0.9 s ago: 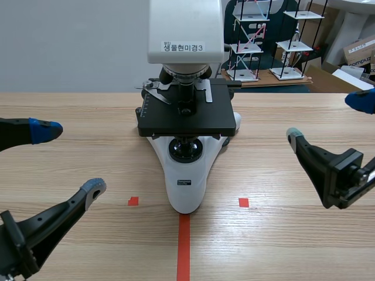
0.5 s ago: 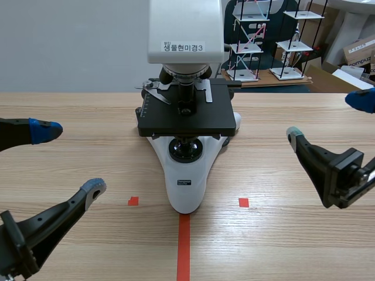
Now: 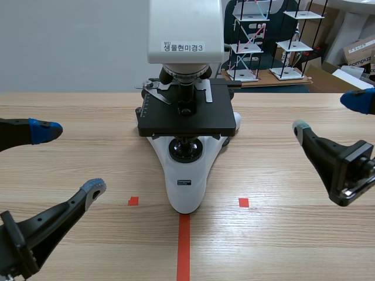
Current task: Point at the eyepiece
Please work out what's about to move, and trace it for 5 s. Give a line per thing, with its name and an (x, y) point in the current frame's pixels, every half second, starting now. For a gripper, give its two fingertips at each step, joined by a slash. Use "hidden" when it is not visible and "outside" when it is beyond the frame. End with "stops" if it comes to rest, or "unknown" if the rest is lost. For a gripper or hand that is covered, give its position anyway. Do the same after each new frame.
robot's right gripper: (304, 124)/(347, 98) (366, 23)/(366, 23) outside outside outside outside outside stops

